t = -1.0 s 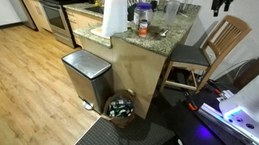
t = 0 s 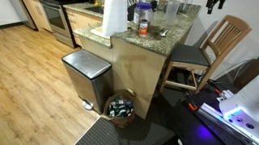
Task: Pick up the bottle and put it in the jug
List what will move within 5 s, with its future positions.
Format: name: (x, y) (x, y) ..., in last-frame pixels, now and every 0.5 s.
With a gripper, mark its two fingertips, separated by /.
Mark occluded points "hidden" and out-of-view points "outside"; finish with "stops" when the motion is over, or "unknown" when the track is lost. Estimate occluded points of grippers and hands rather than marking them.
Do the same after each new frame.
small bottle with orange label: (143, 28) (143, 28) (143, 28) (143, 28) (143, 28) (143, 28) (143, 28) (143, 28) (143, 28) (143, 28) (147, 23)
gripper: (219, 9)/(210, 14) (201, 11)/(194, 17) (187, 0)/(181, 7) (163, 12)/(159, 18) (154, 14)/(148, 19) (152, 14)/(143, 18) (150, 18)/(141, 21) (149, 22)/(139, 25) (148, 21)/(138, 25) (146, 23)/(140, 25) (146, 23)/(141, 25)

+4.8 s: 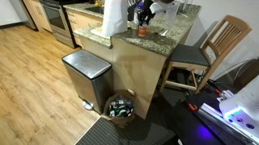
small bottle with orange label: (142, 28) (154, 16) (166, 3) hidden hidden hidden hidden hidden hidden (176, 3) (172, 11)
gripper: (146, 23)/(141, 25) (149, 23)/(144, 25) outside outside outside outside outside outside outside outside outside

